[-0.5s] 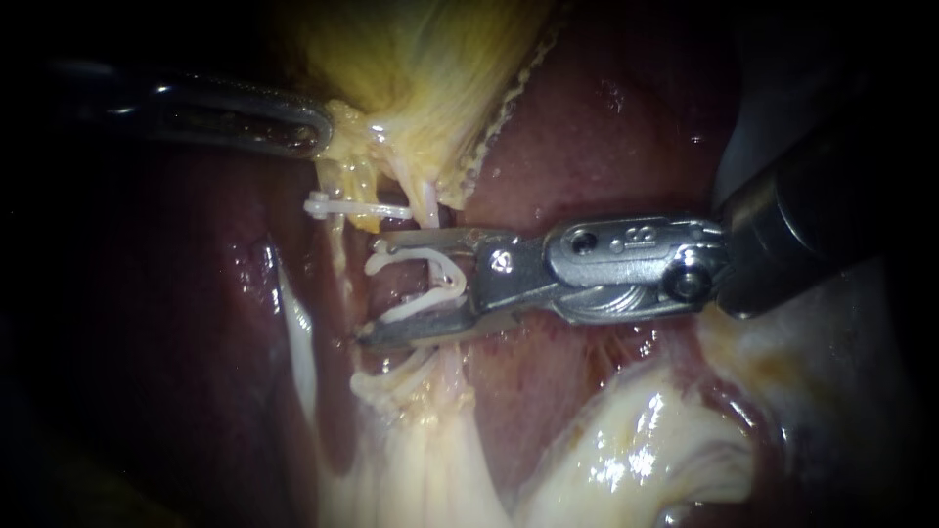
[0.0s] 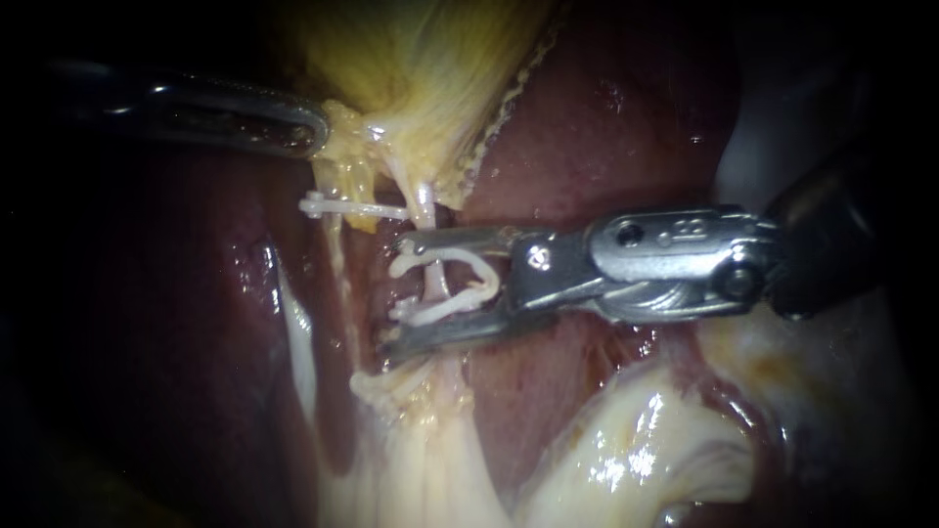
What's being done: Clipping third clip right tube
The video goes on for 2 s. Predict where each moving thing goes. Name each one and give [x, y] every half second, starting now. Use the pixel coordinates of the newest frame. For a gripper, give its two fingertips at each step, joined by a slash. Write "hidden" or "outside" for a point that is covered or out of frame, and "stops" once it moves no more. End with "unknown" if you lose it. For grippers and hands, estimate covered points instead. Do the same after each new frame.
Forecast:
white surgical clip: [448, 286] [519, 265] [464, 246] [442, 237] [420, 227]
right gripper: [402, 242]/[383, 353] [471, 224]/[459, 323] [417, 211]/[406, 293] [390, 208]/[387, 283] [364, 204]/[367, 273]

